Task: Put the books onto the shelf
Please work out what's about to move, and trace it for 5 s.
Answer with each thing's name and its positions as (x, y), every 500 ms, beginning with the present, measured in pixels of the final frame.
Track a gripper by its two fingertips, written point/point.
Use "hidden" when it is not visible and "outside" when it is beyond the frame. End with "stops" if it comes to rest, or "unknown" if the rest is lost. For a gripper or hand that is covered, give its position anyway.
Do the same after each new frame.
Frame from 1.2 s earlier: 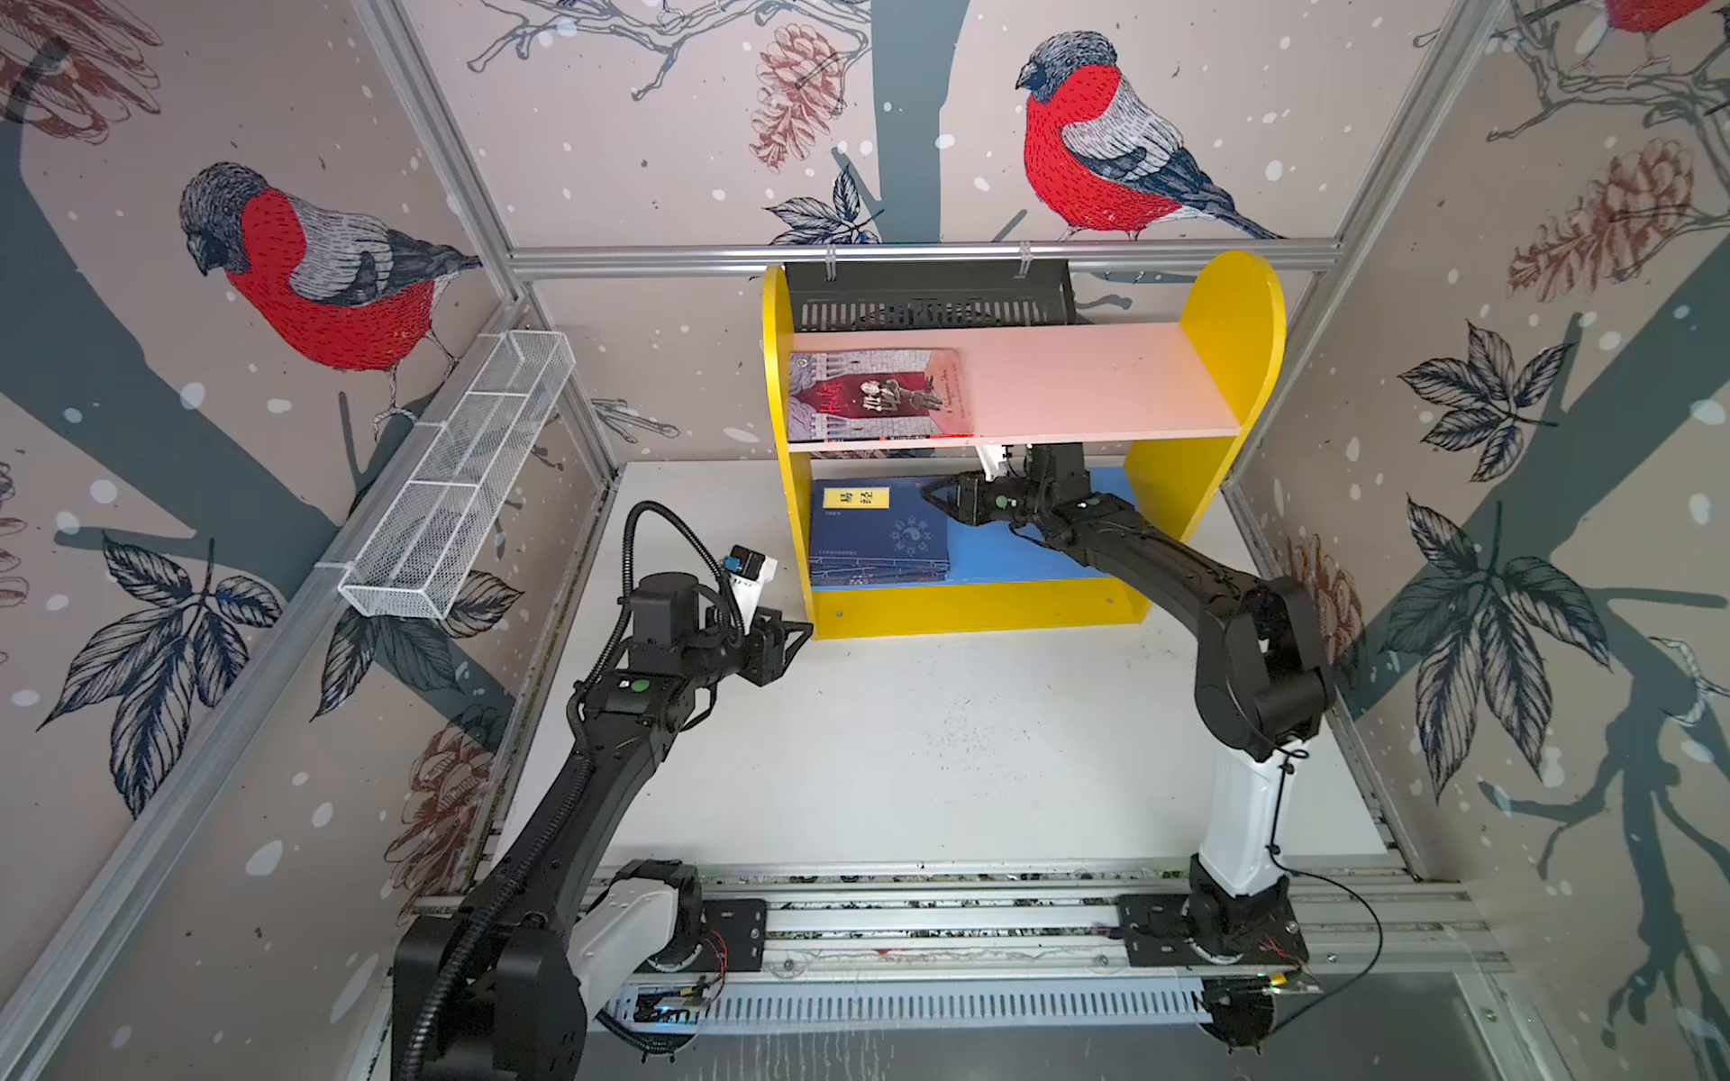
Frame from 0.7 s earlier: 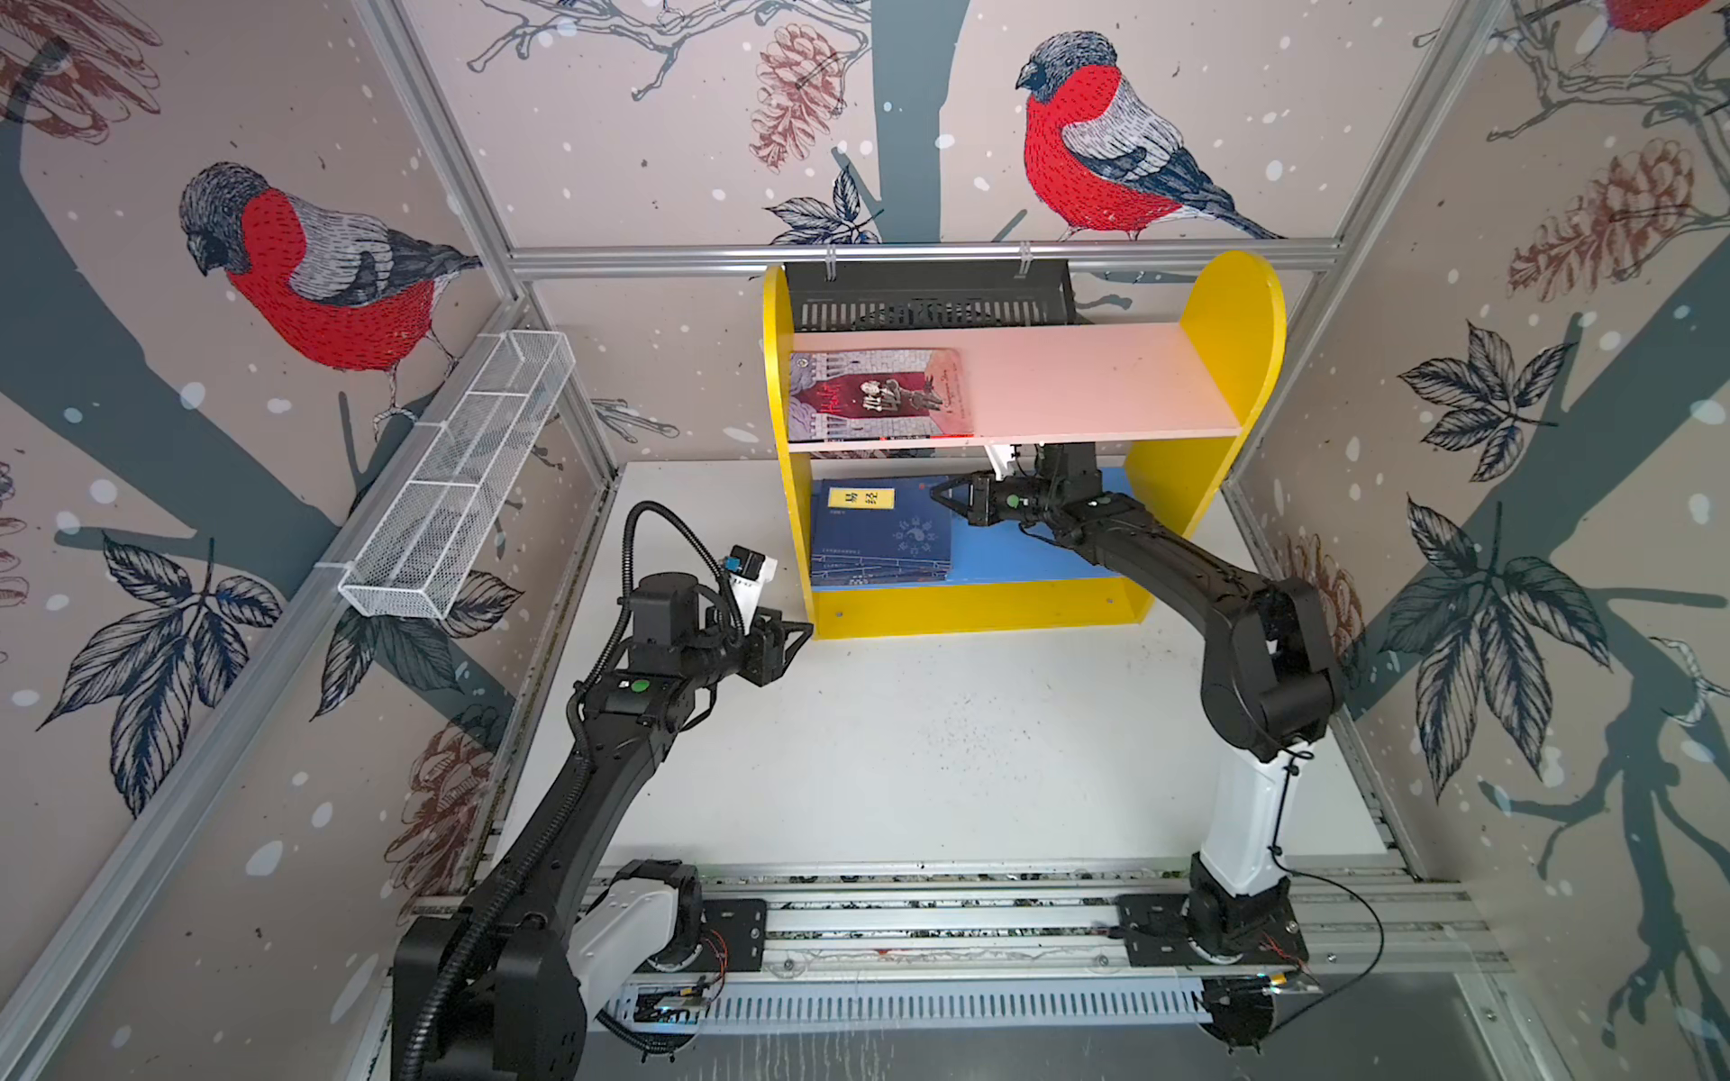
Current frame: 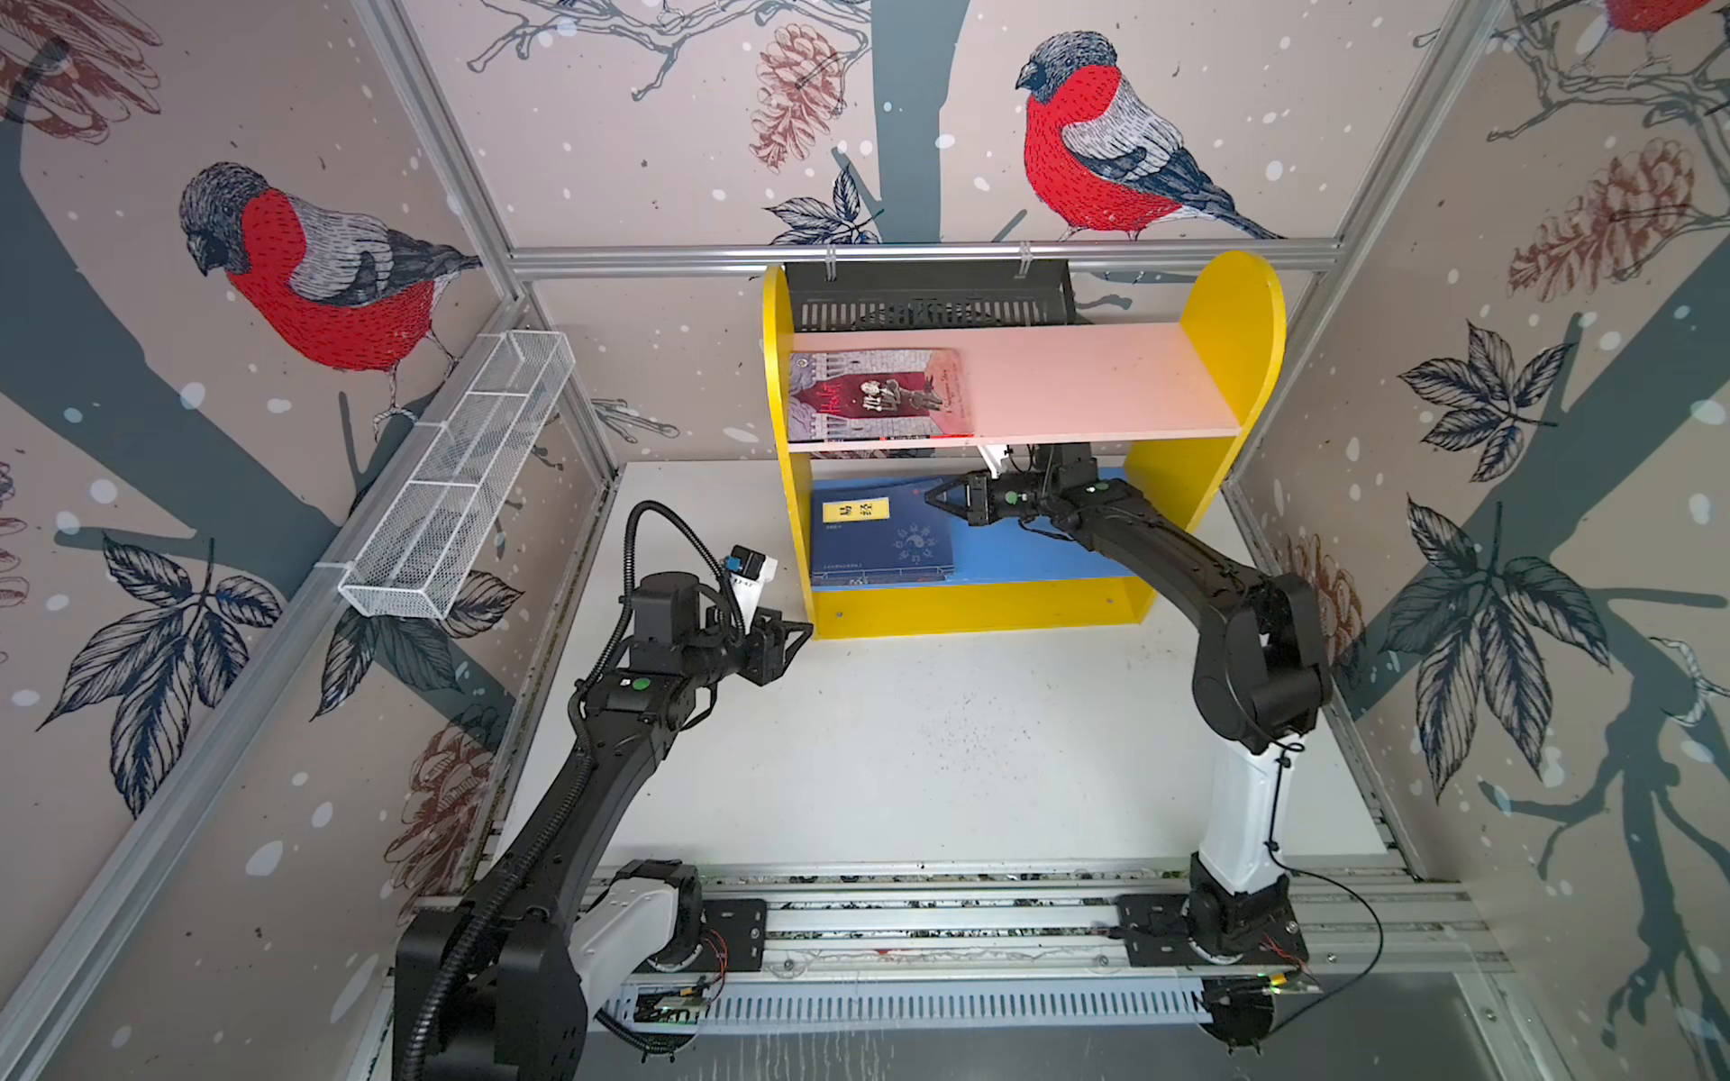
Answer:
robot's left gripper: (782, 615)/(811, 628) (781, 609)/(809, 620) (779, 597)/(808, 609) (781, 587)/(810, 601) (784, 579)/(813, 594) stops
robot's right gripper: (930, 497)/(930, 497) (921, 495)/(931, 491) (960, 496)/(979, 494) (960, 547)/(990, 540) (951, 572)/(987, 564) (947, 566)/(984, 558) stops

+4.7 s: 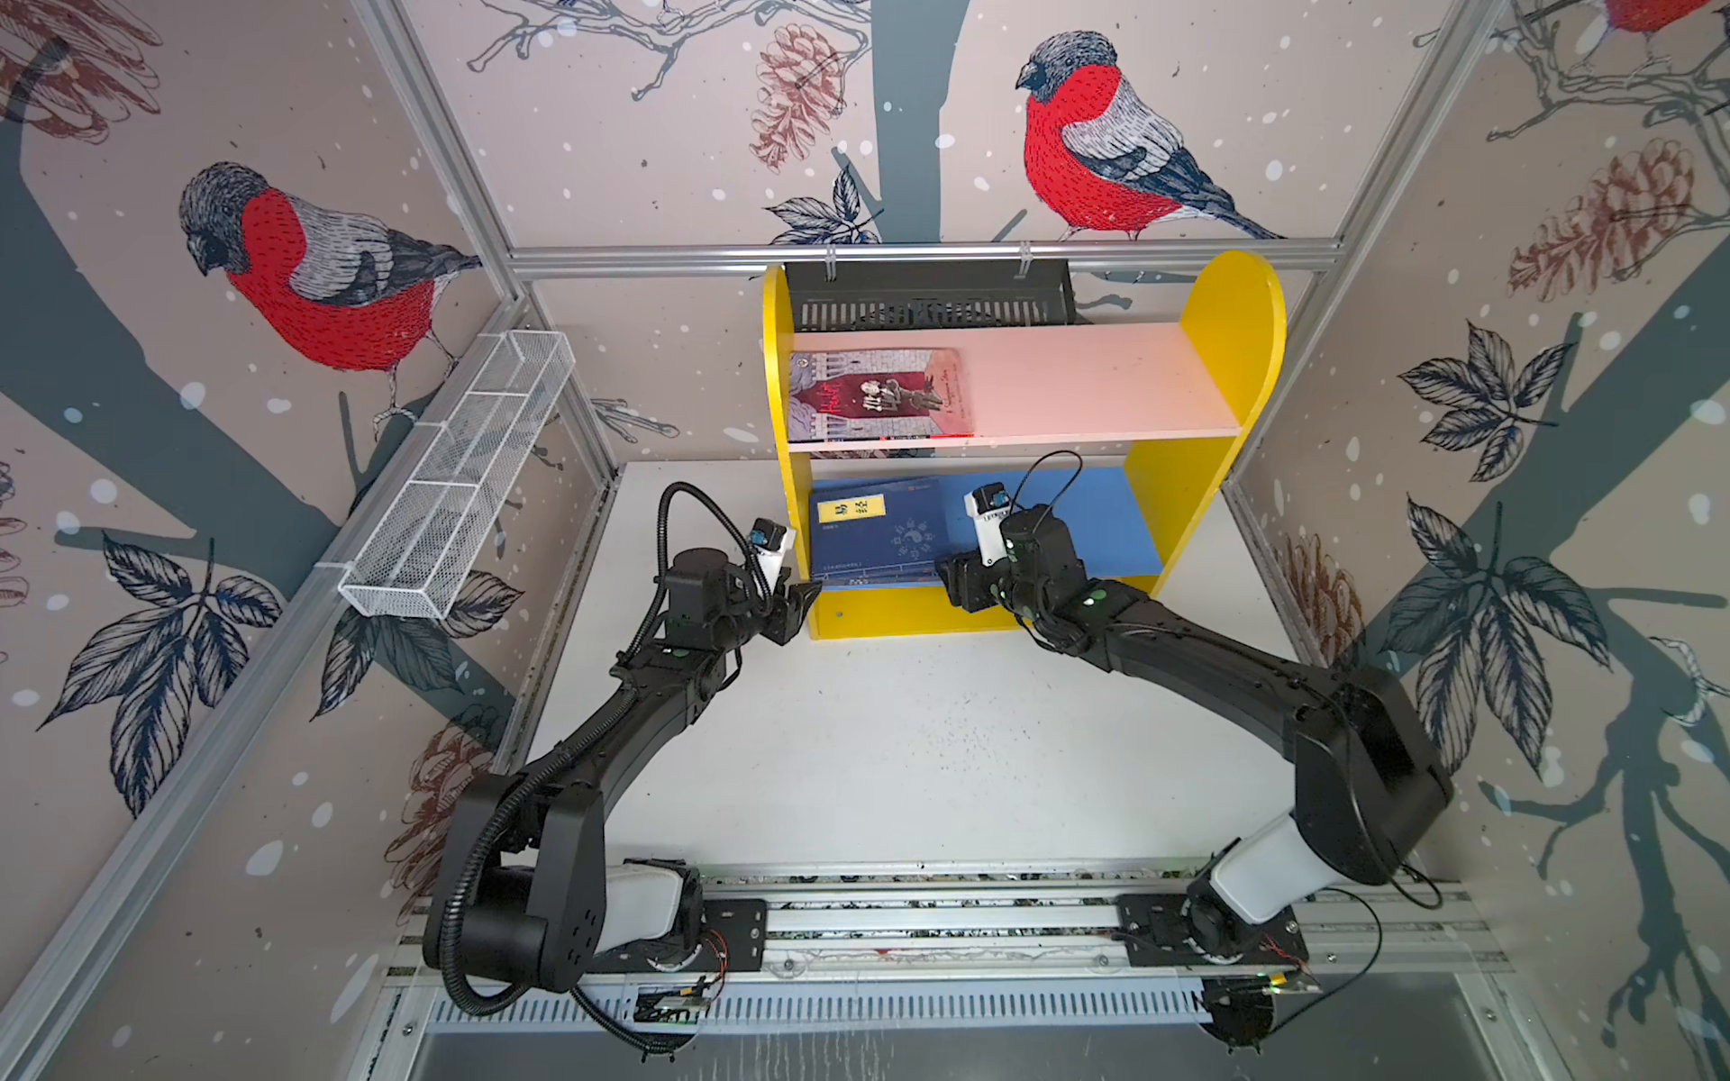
robot's left gripper: (792, 571)/(820, 585) (789, 568)/(817, 581) (785, 578)/(814, 593) (712, 604)/(771, 618) (678, 640)/(739, 639) (667, 621)/(727, 617) (675, 618)/(738, 626) (658, 620)/(722, 617) (678, 642)/(739, 644) stops
robot's right gripper: (937, 560)/(974, 550) (938, 560)/(974, 549) (945, 568)/(982, 556) (976, 612)/(1034, 590) (1105, 600)/(1175, 601) (1176, 611)/(1247, 628) (1157, 626)/(1224, 636) (1164, 615)/(1230, 624) (1163, 612)/(1230, 621) (1136, 596)/(1203, 602) (1150, 596)/(1217, 605)

